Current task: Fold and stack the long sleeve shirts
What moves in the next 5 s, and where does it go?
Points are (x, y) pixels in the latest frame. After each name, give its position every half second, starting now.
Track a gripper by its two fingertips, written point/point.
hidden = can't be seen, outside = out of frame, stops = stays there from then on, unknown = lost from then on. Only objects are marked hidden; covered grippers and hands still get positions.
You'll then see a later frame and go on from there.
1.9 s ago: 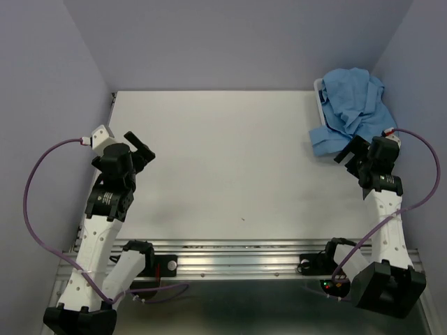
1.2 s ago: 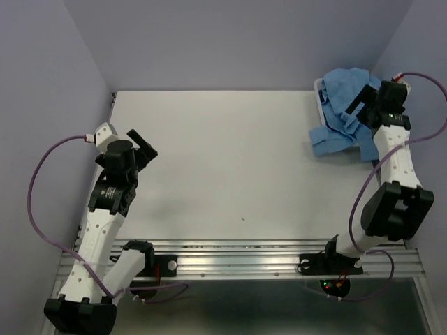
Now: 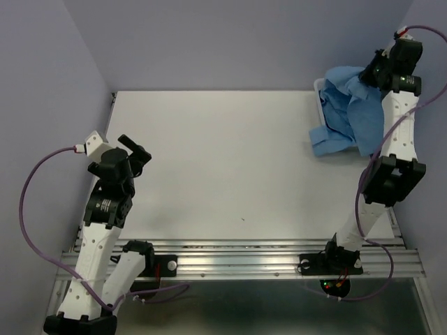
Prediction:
light blue long sleeve shirt: (351, 113) (304, 90) (192, 123) (216, 135) (227, 137) (227, 137) (227, 137) (225, 136) (227, 121) (229, 102) (224, 75)
robot's left gripper: (121, 164)/(141, 147) (122, 162)/(142, 145) (114, 165)/(134, 148) (123, 163)/(143, 146) (139, 163)/(157, 146) (125, 162)/(137, 144) (139, 145)/(139, 145) (127, 118)/(127, 118) (122, 111)/(122, 111) (115, 104)/(115, 104) (40, 85)/(40, 85)
robot's right gripper: (360, 74)/(360, 74) (279, 32)/(279, 32) (187, 64)/(187, 64) (270, 113)/(289, 111) (275, 134)/(297, 132) (277, 144)/(299, 144) (272, 124)/(293, 122) (273, 125)/(293, 122) (270, 128)/(285, 126) (279, 114)/(281, 114) (339, 45)/(342, 44)

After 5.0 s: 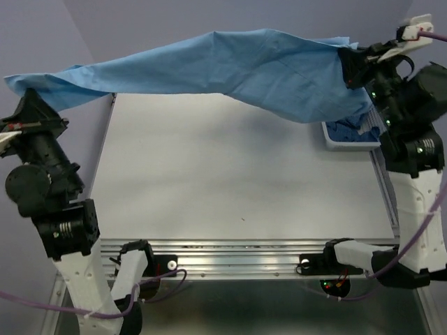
light blue long sleeve shirt: (223, 73) (246, 120) (251, 154) (246, 178) (246, 178) (246, 178) (246, 178) (247, 175) (230, 156) (229, 139) (228, 108)
robot's left gripper: (31, 85)/(31, 85) outside (58, 71)/(58, 71) (115, 122)/(132, 107) (189, 132)/(208, 123) (211, 194)/(230, 186) (216, 246)/(237, 239) (236, 227)/(236, 227) (163, 166)/(163, 166) (135, 135)/(135, 135) (87, 96)/(87, 96)
robot's right gripper: (344, 44)/(347, 43) (401, 50)/(405, 48) (305, 84)/(307, 84) (270, 118)/(290, 121) (273, 151)/(294, 153) (269, 133)/(290, 131) (258, 135)/(277, 131) (261, 138)/(275, 135) (287, 129)/(288, 129) (290, 111)/(290, 111) (307, 82)/(308, 82)

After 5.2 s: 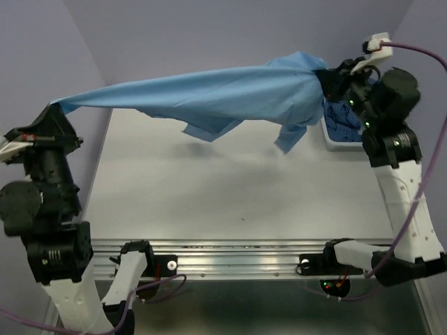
light blue long sleeve shirt: (227, 96) (218, 137) (219, 164) (225, 176) (225, 176) (224, 176) (219, 177) (221, 153) (232, 114) (243, 72) (238, 133)
robot's left gripper: (54, 98)/(54, 98) (28, 102)/(28, 102) (122, 135)/(140, 122) (180, 160)/(199, 152) (191, 183)/(210, 174) (192, 169)/(193, 168) (188, 154)/(188, 154) (177, 120)/(177, 120) (126, 45)/(126, 45) (127, 16)/(127, 16) (156, 148)/(156, 148)
robot's right gripper: (322, 69)/(324, 68) (345, 73)/(347, 72) (280, 133)/(300, 137) (290, 148)/(312, 154) (286, 170)/(307, 176) (287, 181)/(308, 187) (286, 177)/(291, 179) (294, 117)/(294, 117) (349, 60)/(349, 60) (358, 22)/(358, 22) (325, 131)/(325, 131)

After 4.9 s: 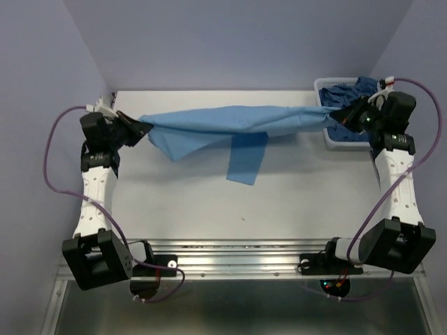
light blue long sleeve shirt: (237, 132) (239, 140) (241, 135) (241, 135) (241, 135) (240, 133) (239, 130) (239, 126) (236, 126) (213, 103) (222, 74)
robot's left gripper: (150, 124)/(150, 124) (159, 146)/(159, 145) (151, 153)/(166, 139) (168, 173)/(184, 160) (178, 159)/(179, 159) (178, 153)/(178, 153) (175, 144)/(175, 144) (139, 81)/(139, 81) (120, 83)/(120, 83) (135, 43)/(135, 43) (120, 53)/(120, 53)
robot's right gripper: (331, 114)/(331, 114) (318, 122)/(318, 122) (297, 118)/(313, 125) (296, 134)/(316, 138) (295, 140)/(315, 142) (283, 145)/(300, 144) (295, 137)/(295, 137) (338, 59)/(338, 59) (346, 56)/(346, 56) (307, 47)/(307, 47) (327, 46)/(327, 46)

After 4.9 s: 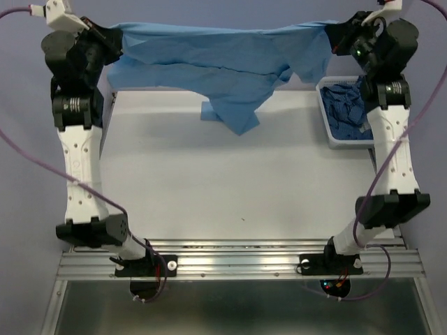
light blue long sleeve shirt: (222, 63) (222, 118) (221, 140) (220, 138) (218, 144) (217, 148) (217, 149) (217, 149) (214, 150) (212, 149) (211, 149)
robot's left gripper: (120, 32)/(120, 32) (160, 174)/(160, 174) (156, 183)/(156, 183) (152, 185)/(153, 184) (138, 183)/(152, 165) (135, 176)/(149, 158) (152, 179)/(167, 163) (161, 174)/(176, 160) (167, 175)/(183, 162) (166, 177)/(182, 164) (159, 177)/(175, 163)
robot's right gripper: (329, 26)/(329, 26) (294, 158)/(294, 158) (294, 170)/(294, 170) (281, 135)/(282, 135) (282, 130)/(303, 132) (292, 129)/(314, 133) (310, 157)/(331, 167) (310, 171)/(310, 171) (307, 165)/(307, 165) (287, 152)/(287, 152) (288, 136)/(292, 138)

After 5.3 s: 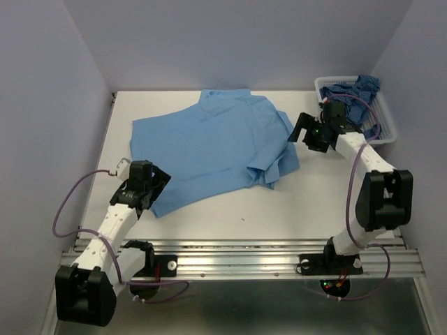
light blue long sleeve shirt: (211, 149) (211, 149) (211, 149) (210, 148) (210, 148) (212, 147) (214, 143) (212, 137) (210, 137) stops
robot's left gripper: (154, 196)/(167, 177) (156, 211)/(166, 191) (153, 212)/(167, 194) (163, 209)/(168, 204) (169, 207)/(169, 207) (168, 203)/(168, 203) (169, 199)/(169, 199) (164, 190)/(164, 190) (154, 178)/(157, 172) (138, 168)/(150, 149) (141, 167)/(153, 148)
robot's right gripper: (288, 140)/(307, 147) (269, 176)/(289, 178) (259, 181)/(278, 182) (262, 174)/(280, 175) (273, 172)/(273, 172) (308, 152)/(308, 152) (304, 98)/(304, 98) (279, 65)/(279, 65) (256, 71)/(256, 71) (234, 86)/(234, 86) (225, 89)/(225, 89)

